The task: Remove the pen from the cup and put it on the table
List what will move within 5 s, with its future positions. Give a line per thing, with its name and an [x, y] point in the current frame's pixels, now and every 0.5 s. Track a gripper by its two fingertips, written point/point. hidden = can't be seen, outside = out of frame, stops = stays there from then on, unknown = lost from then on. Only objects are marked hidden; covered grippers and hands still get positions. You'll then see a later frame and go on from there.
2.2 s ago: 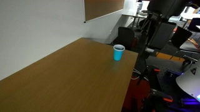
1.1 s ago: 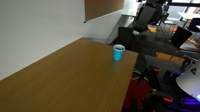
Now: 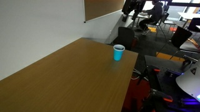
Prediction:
gripper: [132, 20]/[124, 21] [135, 26]/[126, 28] [134, 30]/[126, 31] [132, 34]/[124, 36] [132, 35]/[123, 37] [132, 38]/[124, 40] [133, 43]/[125, 44] [131, 45]/[124, 46] [126, 47]/[120, 48] [124, 48]/[120, 49] [122, 48]/[121, 48]

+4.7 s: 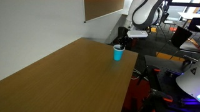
dark pen: [119, 52] [119, 52] [119, 52] [117, 48] [116, 43] [115, 38] [111, 41] [108, 43] [108, 47] [108, 52] [108, 58]
gripper: [123, 48]/[121, 48] [122, 48]/[121, 48] [121, 47]/[120, 47] [121, 42]/[121, 42] [122, 34]/[121, 34] [120, 29]/[119, 29] [112, 34]/[111, 34] [109, 39]/[109, 39] [110, 46]/[109, 46] [110, 51]/[109, 51] [107, 54]/[106, 55]

